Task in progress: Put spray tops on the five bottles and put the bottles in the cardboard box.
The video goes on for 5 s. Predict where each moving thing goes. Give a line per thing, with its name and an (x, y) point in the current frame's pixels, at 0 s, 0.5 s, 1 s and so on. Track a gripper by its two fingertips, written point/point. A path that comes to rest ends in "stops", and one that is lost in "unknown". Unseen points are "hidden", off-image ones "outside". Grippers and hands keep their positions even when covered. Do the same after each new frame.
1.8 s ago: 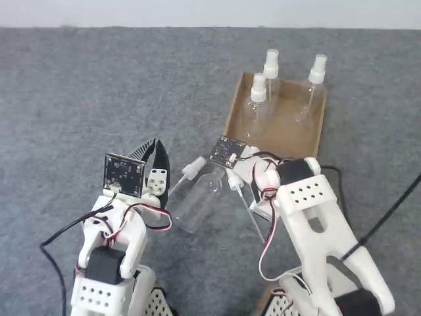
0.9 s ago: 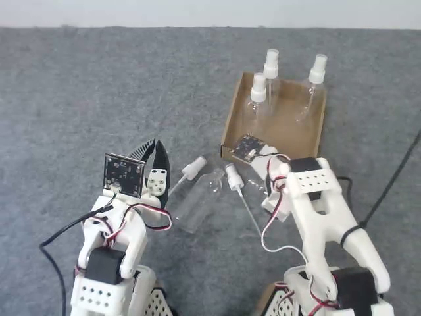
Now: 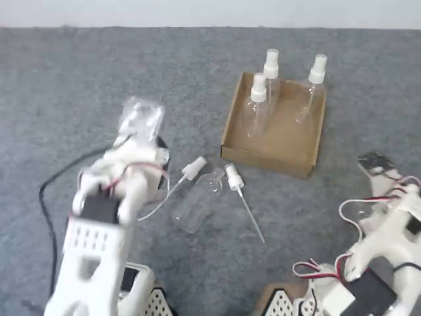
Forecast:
clear plastic bottle: (385, 224) hidden hidden hidden hidden hidden hidden hidden hidden hidden (184, 183)
white spray top with tube: (178, 184) (178, 184) (167, 180) (158, 177) hidden hidden hidden hidden hidden (115, 100) (129, 105)
left gripper: (153, 136)/(159, 137) (176, 156)/(190, 162) (176, 157)/(190, 165) (166, 155)/(177, 161) (161, 161)/(173, 166) (161, 168)/(173, 172) (161, 168)/(173, 172) (135, 119)/(150, 121) (110, 86)/(129, 84) (85, 58)/(109, 51) (98, 59)/(120, 51)
right gripper: (372, 228)/(389, 212) (376, 229)/(397, 215) (378, 229)/(399, 217) (375, 222)/(396, 209) (370, 212)/(392, 199) (368, 213)/(393, 203) (370, 207)/(395, 199) (296, 178)/(322, 165) (237, 176)/(263, 160) (182, 181)/(207, 162) (161, 181)/(185, 161)

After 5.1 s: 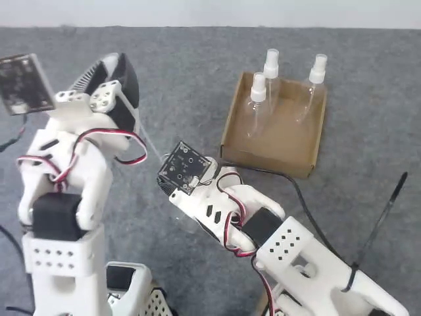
clear plastic bottle: (184, 183) (184, 183) (183, 181) (182, 180) (182, 180) (182, 180) (187, 177) (212, 147) (197, 135) (193, 142) (224, 135)
white spray top with tube: (133, 107) (141, 118) (154, 132) (166, 146) (172, 163) hidden (179, 160) (207, 126) (189, 113) (186, 122) (218, 116)
left gripper: (102, 61)/(124, 53) (118, 77)/(137, 71) (131, 93)/(152, 89) (145, 99)/(167, 101) (112, 86)/(128, 86) (149, 100)/(160, 102) (122, 93)/(133, 94) (134, 122)/(155, 123) (154, 141)/(190, 158) (162, 147)/(206, 172) (162, 148)/(206, 165)
right gripper: (159, 181)/(183, 161) (159, 182)/(183, 161) (155, 175)/(177, 153) (153, 171)/(175, 149) (153, 171)/(176, 149) (153, 172)/(176, 149) (159, 167)/(184, 145) (186, 130)/(216, 115) (170, 122)/(202, 105) (165, 130)/(197, 113) (197, 119)/(229, 105)

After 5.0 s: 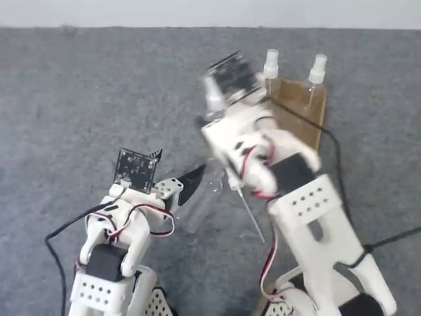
clear plastic bottle: (224, 135) (307, 124) (305, 128) (303, 131) (302, 130) (302, 130) (302, 130) (303, 131) (304, 134) stops
white spray top with tube: (218, 116) (309, 103) (309, 107) (307, 113) (304, 110) (304, 110) (304, 110) (306, 114) hidden hidden hidden
left gripper: (162, 148)/(206, 165) (163, 149)/(198, 160) (147, 141)/(151, 142) stops
right gripper: (197, 119)/(229, 105) (289, 100)/(323, 100) (292, 93)/(321, 95) (292, 99)/(319, 99) (295, 95)/(319, 97) (296, 95)/(319, 97) (296, 95)/(319, 97) (296, 98)/(323, 99) (297, 98)/(328, 100) (299, 91)/(331, 94) (298, 82)/(332, 84)

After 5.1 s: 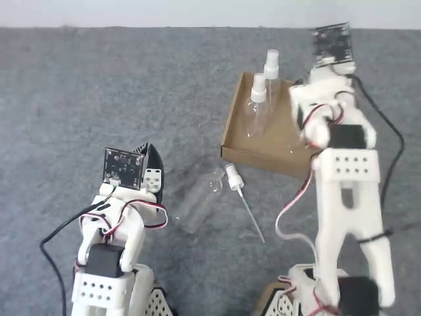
clear plastic bottle: (199, 201) (199, 201) (199, 201) (199, 201) hidden hidden hidden (336, 165) (362, 181) (388, 197) (393, 201)
white spray top with tube: (243, 198) (243, 198) hidden (243, 198) (243, 198) (243, 198) (243, 198) (243, 198) (243, 198) (243, 198) (226, 193)
left gripper: (147, 142)/(151, 144) (145, 142)/(149, 144) (99, 139)/(103, 139) (97, 139)/(101, 139) (97, 139)/(101, 139) (97, 139)/(101, 139) (133, 140)/(142, 141) (174, 144)/(187, 145) (198, 156)/(210, 158) (221, 169)/(232, 170) (210, 168)/(221, 170)
right gripper: (298, 80)/(332, 82) (216, 150)/(245, 136) (185, 190)/(215, 188) (181, 202)/(211, 206) (178, 209)/(202, 207) (179, 205)/(198, 191) (249, 190)/(271, 176) (325, 180)/(350, 168) (351, 197)/(376, 186) (376, 214)/(401, 204) (382, 217)/(406, 208)

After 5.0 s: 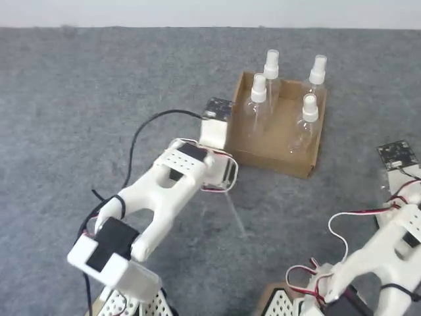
white spray top with tube: (226, 193) (187, 196) (189, 194) (191, 191) (194, 189) (186, 190) (179, 194) (168, 199) (164, 199) (159, 198) (153, 200)
left gripper: (210, 168)/(221, 170) (170, 175)/(180, 176) (159, 175)/(168, 177) (163, 175)/(179, 179) (166, 175)/(190, 180) (168, 167)/(189, 182) (160, 167)/(179, 174) (161, 172)/(174, 174) (167, 174)/(182, 176) (163, 172)/(176, 174) (157, 172)/(169, 175)
right gripper: (382, 217)/(406, 208) (382, 217)/(406, 208) (382, 217)/(406, 208) (382, 218)/(406, 208) (382, 218)/(405, 208) (382, 218)/(405, 208) (382, 218)/(405, 208) (382, 219)/(406, 209) (384, 220)/(408, 211) (381, 214)/(406, 207) (376, 199)/(401, 195)

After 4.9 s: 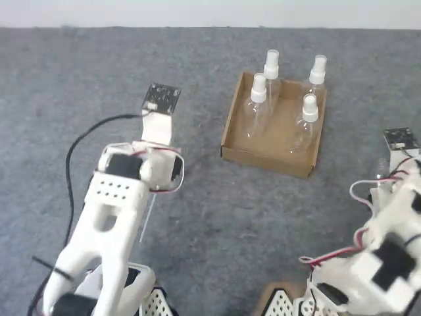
clear plastic bottle: (388, 192) (397, 201) (401, 188) (401, 188) (349, 180) (298, 172) (257, 177) (254, 182) (255, 187) (256, 188) hidden
white spray top with tube: (153, 198) (154, 206) (155, 206) (155, 206) (155, 207) (155, 207) (155, 207) (155, 207) (155, 207) (155, 207) (147, 167)
left gripper: (157, 171)/(169, 173) (157, 179)/(169, 182) (157, 180)/(170, 182) (157, 180)/(170, 182) (157, 180)/(170, 183) (157, 181)/(170, 183) (157, 181)/(170, 184) (157, 181)/(170, 184) (157, 181)/(170, 184) (157, 181)/(170, 184) (145, 132)/(159, 134)
right gripper: (374, 202)/(400, 198) (381, 186)/(407, 184) (378, 176)/(407, 174) (372, 175)/(408, 172) (328, 179)/(360, 172) (284, 182)/(312, 172) (246, 191)/(272, 177) (243, 196)/(268, 181) (245, 199)/(270, 185) (245, 201)/(270, 186) (222, 211)/(242, 192)

